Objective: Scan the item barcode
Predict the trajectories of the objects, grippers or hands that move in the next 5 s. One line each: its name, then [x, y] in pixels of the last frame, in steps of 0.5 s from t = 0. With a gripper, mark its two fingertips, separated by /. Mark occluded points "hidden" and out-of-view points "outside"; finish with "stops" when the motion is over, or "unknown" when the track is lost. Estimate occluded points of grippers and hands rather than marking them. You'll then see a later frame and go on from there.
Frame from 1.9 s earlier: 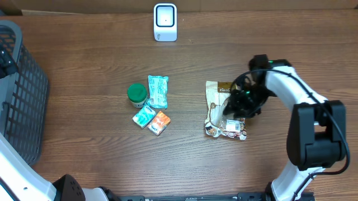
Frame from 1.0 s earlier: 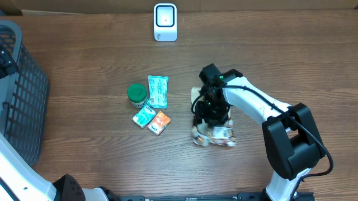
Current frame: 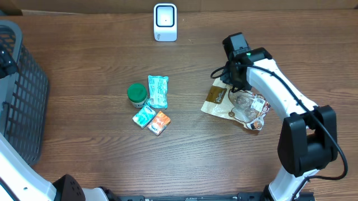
beige and brown snack pouch: [235, 104] [235, 104] [231, 116] [231, 116] [231, 116] [230, 114] [227, 109] [224, 105] [223, 104] [223, 104] [201, 107]
robot's right gripper: [230, 80]/[238, 83] [227, 85]/[234, 89] [191, 108]/[199, 108] [209, 108]/[217, 110] [270, 110]/[284, 120] [267, 121]/[281, 130] [257, 112]/[271, 120] [234, 95]/[250, 101] [228, 87]/[245, 90] [232, 92]/[242, 97] [205, 102]/[210, 104]

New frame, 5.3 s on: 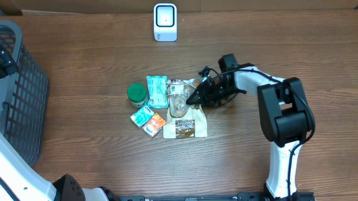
beige and brown snack pouch: [185, 109] [180, 108] [189, 93] [197, 78] [206, 69] [218, 59] hidden [199, 1] [192, 6] [185, 13] [185, 13]
robot's right gripper: [188, 102]/[192, 103] [182, 102]/[182, 102] [193, 87]/[193, 87] [201, 74]/[201, 74] [202, 75]/[202, 75] [217, 53]/[217, 53] outside outside [185, 7]/[185, 7] [182, 12]/[182, 12] [181, 12]/[181, 12]

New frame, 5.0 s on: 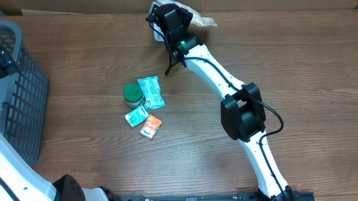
beige and brown snack pouch: [185, 13] hidden [230, 46] [266, 79] [274, 89] [272, 100] stops
robot's right gripper: [181, 12]/[181, 12] [182, 25]/[182, 25] [233, 44]/[233, 44] [268, 71]/[268, 71] [282, 80]/[284, 81] [286, 77]/[302, 95] [259, 68]/[279, 80] [185, 94]/[196, 94] [137, 114]/[145, 113] [131, 135]/[139, 133] [152, 131]/[160, 130]

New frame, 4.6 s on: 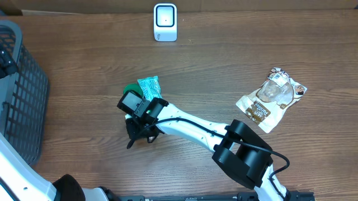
small orange tissue pack: [151, 128] [158, 124] [159, 124] [160, 124] [168, 123] [184, 110] [193, 104] [180, 118] [177, 121] [179, 119] [185, 111]
robot's right gripper: [134, 136]/[142, 134] [155, 128]/[164, 127] [159, 124]/[169, 122] [159, 130]/[166, 128] [173, 128]/[173, 128] [203, 104]/[203, 104] [198, 116]/[204, 112] [180, 131]/[186, 126] [163, 112]/[175, 105] [168, 136]/[171, 135] [209, 102]/[211, 102]

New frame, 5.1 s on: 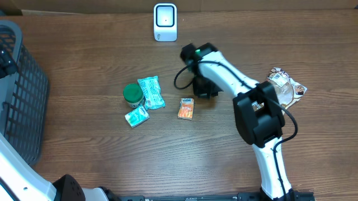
small orange tissue pack: [186, 109] [186, 109] [186, 109] hidden hidden [185, 102] [185, 102] [184, 102] [180, 106] [178, 94] [180, 59]
robot's right gripper: [211, 97]/[213, 96] [198, 95]/[201, 95] [194, 107]/[202, 107] [180, 121]/[188, 120] [183, 126]/[191, 124] [197, 114]/[204, 113] [194, 94]/[202, 94] [191, 103]/[199, 102] [191, 106]/[191, 106] [181, 98]/[181, 98] [188, 70]/[188, 70]

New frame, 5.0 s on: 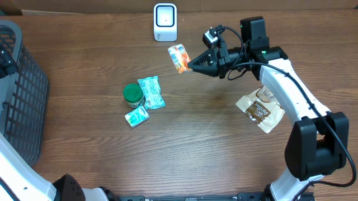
small orange tissue pack: [180, 59] [177, 53] [174, 56] [172, 76] hidden hidden [169, 12] [169, 12] [172, 6] [222, 26] [285, 65]
robot's right gripper: [188, 70]/[188, 70] [187, 58]/[187, 59] [179, 66]/[179, 66] [180, 93]/[180, 93] [193, 10]/[193, 10] outside [174, 16]/[175, 15] [174, 15]/[174, 15] [174, 13]/[174, 13] [245, 35]/[245, 35] [291, 74]/[291, 74]

